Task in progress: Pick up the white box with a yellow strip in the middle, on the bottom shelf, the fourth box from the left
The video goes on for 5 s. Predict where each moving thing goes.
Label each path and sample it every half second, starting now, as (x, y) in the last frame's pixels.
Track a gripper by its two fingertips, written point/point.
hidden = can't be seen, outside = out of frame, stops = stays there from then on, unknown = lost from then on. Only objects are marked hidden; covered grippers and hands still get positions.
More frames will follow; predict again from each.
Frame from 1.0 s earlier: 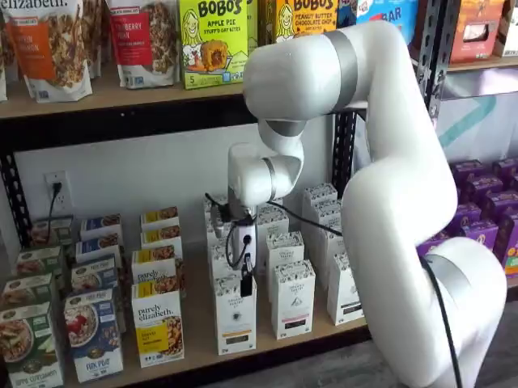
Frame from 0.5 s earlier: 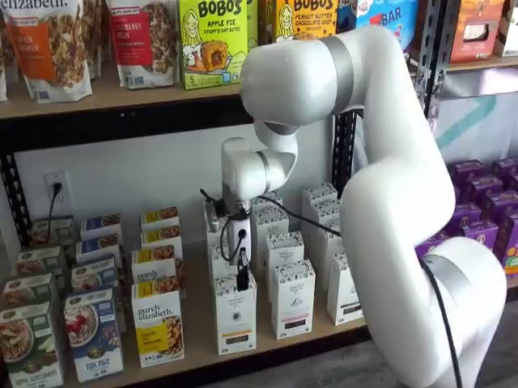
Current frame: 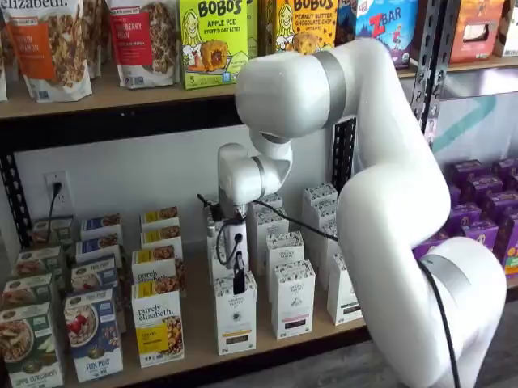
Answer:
white box with yellow strip: (236, 314) (236, 314) (236, 314) (236, 314) (236, 314) (236, 314) (236, 314) (236, 313) (237, 313) (239, 319) (244, 323)
gripper: (239, 289)/(232, 267) (239, 290)/(232, 268) (241, 294)/(234, 272) (242, 298)/(235, 277) (241, 304)/(234, 282) (242, 306)/(236, 285) (241, 303)/(236, 286) (241, 302)/(236, 287) (242, 300)/(239, 287) (244, 303)/(240, 290) (249, 308)/(244, 294)

